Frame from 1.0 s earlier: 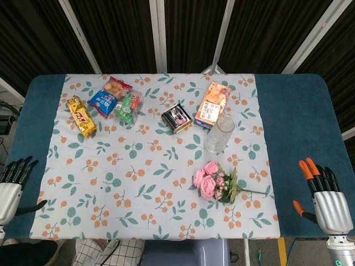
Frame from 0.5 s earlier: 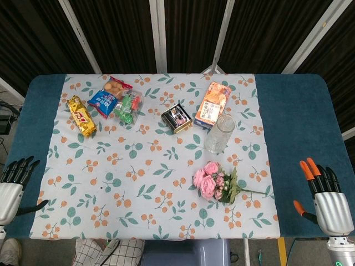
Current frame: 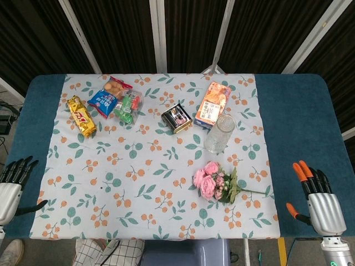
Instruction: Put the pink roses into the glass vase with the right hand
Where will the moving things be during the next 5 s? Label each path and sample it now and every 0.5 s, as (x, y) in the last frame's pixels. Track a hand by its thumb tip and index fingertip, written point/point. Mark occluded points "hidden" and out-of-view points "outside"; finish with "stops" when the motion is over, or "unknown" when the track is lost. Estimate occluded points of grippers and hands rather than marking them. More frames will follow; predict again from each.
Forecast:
pink rose bouquet: (220, 183) (220, 183) (220, 183) (219, 183) (219, 183) (234, 158) (274, 116) (269, 83) (247, 74) (232, 75) (230, 80)
right robot hand: (287, 204)/(294, 163) (253, 207)/(252, 167) (232, 204)/(230, 166) (222, 200)/(221, 166) (217, 193)/(218, 168) (232, 168)/(238, 148) (265, 130)/(279, 112) (255, 96)/(272, 82) (233, 87)/(250, 73) (220, 86)/(236, 73) (219, 90)/(235, 77)

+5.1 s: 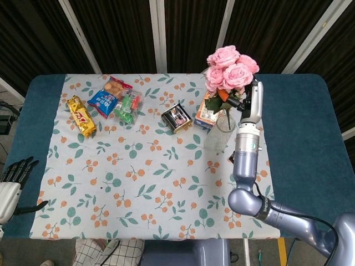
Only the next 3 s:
pink rose bouquet: (231, 81) (233, 99) (232, 106) (233, 108) (235, 112) (243, 120) (243, 123)
right robot hand: (219, 90)/(235, 78) (223, 107)/(238, 94) (223, 114)/(239, 98) (223, 117)/(242, 96) (221, 125)/(247, 92) (231, 146)/(254, 112) (248, 168)/(265, 131)

